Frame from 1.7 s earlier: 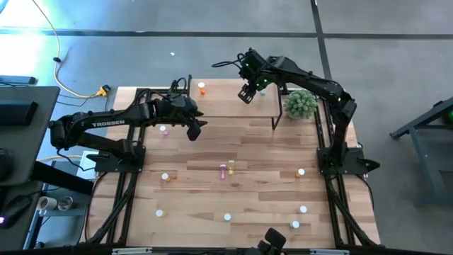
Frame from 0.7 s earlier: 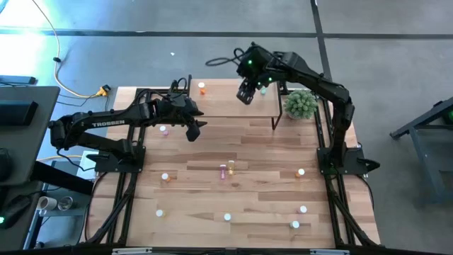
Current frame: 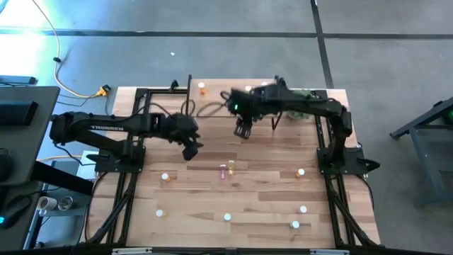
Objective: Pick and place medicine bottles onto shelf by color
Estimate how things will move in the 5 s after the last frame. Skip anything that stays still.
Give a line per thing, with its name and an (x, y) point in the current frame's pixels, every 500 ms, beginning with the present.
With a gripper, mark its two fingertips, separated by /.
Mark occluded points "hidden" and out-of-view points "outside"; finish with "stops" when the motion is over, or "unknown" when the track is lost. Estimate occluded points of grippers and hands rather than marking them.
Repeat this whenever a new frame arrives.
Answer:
robot's left gripper: (200, 139)/(203, 147) (192, 162)/(193, 171) (167, 152)/(173, 160) (158, 138)/(167, 143) (153, 133)/(162, 136) (157, 131)/(166, 133) (157, 136)/(165, 138) (159, 134)/(167, 135) (160, 131)/(168, 132) stops
robot's right gripper: (240, 123)/(243, 115) (242, 147)/(245, 139) (244, 158)/(248, 150) (244, 153)/(249, 145) (244, 144)/(249, 136) (244, 142)/(249, 134) (244, 142)/(248, 134) (242, 142)/(247, 134) stops

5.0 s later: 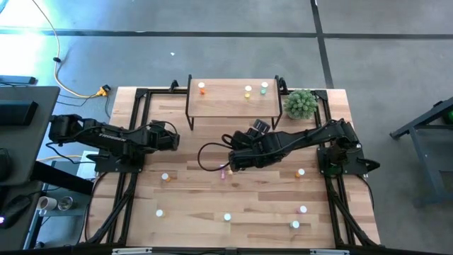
pink medicine bottle: hidden hidden (172, 131) (179, 137) (185, 142) (186, 147) (188, 151) (190, 153) stops
robot's left gripper: (162, 131)/(165, 132) (165, 132)/(168, 133) (171, 132)/(174, 135) (182, 139)/(183, 142) (189, 143)/(189, 147) (188, 147)/(188, 151) (190, 152)/(190, 156) (191, 155)/(191, 159) (194, 153)/(194, 157) (195, 148)/(195, 152) (195, 148)/(196, 153)
robot's right gripper: (239, 142)/(244, 135) (232, 140)/(237, 132) (230, 137)/(235, 129) (217, 149)/(219, 140) (203, 140)/(203, 131) (193, 137)/(192, 127) (192, 148)/(191, 137) (191, 155)/(190, 145) stops

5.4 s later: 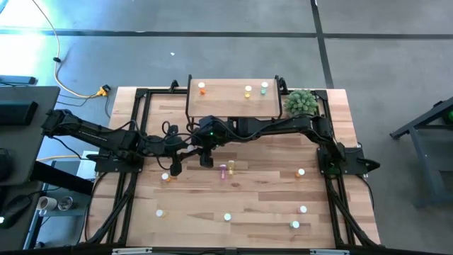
pink medicine bottle: (193, 150) (195, 150) (202, 140) (217, 97) (223, 75) (223, 86) (222, 91) stops
robot's left gripper: (195, 148)/(196, 153) (195, 146)/(196, 155) (193, 143)/(194, 152) (192, 141)/(193, 151) (192, 139)/(193, 149) stops
robot's right gripper: (190, 153)/(190, 148) (194, 152)/(194, 147) (200, 140)/(200, 134) (217, 92)/(218, 87) (220, 75)/(222, 71) (219, 86)/(222, 83) (218, 87)/(222, 85) (220, 89)/(223, 86) (219, 90)/(222, 87) stops

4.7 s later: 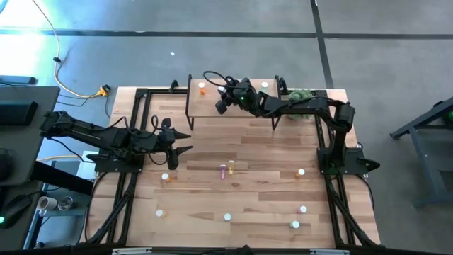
robot's left gripper: (191, 137)/(193, 146) (191, 137)/(193, 146) (191, 137)/(193, 146) (191, 137)/(193, 146) (191, 138)/(193, 147) (191, 137)/(193, 147) (191, 137)/(193, 147) (191, 138)/(193, 147) (191, 138)/(193, 147) (188, 122)/(192, 132) (188, 115)/(193, 124)
robot's right gripper: (218, 92)/(222, 89) (218, 92)/(221, 89) (218, 87)/(222, 85) (218, 87)/(222, 85) (220, 88)/(224, 86) (220, 90)/(224, 88) (218, 91)/(225, 88) (217, 86)/(224, 81) (226, 75)/(233, 69) (243, 71)/(247, 64) (248, 82)/(250, 74)

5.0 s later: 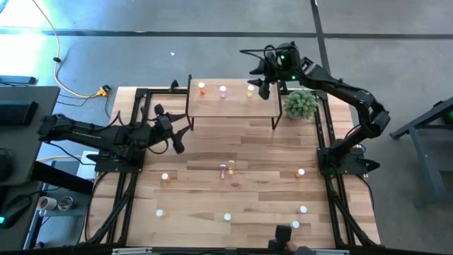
robot's left gripper: (188, 115)/(193, 124) (188, 109)/(194, 117) (188, 108)/(193, 116) (188, 107)/(193, 115) (188, 107)/(193, 115) (188, 107)/(193, 115) (188, 107)/(193, 115) (188, 107)/(193, 115) (188, 107)/(193, 115) (188, 108)/(193, 115) (187, 111)/(192, 119)
robot's right gripper: (248, 82)/(250, 74) (250, 83)/(252, 76) (249, 87)/(252, 77) (249, 92)/(252, 82) (250, 91)/(252, 85) (246, 92)/(247, 87) (243, 91)/(244, 86) (242, 91)/(244, 87) (243, 92)/(244, 88) (243, 93)/(245, 87) (239, 88)/(242, 79)

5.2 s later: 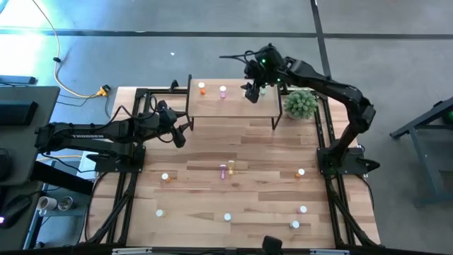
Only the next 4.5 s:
robot's left gripper: (188, 113)/(193, 121) (188, 113)/(193, 121) (193, 125)/(196, 133) (193, 149)/(194, 157) (190, 163)/(189, 172) stops
robot's right gripper: (241, 88)/(244, 80) (243, 122)/(245, 114) (245, 159)/(246, 150) (243, 199)/(242, 189) (234, 214)/(233, 203) (226, 218)/(226, 207) (227, 221)/(225, 210) (227, 222)/(226, 211) (226, 223)/(225, 213) (226, 221)/(225, 216)

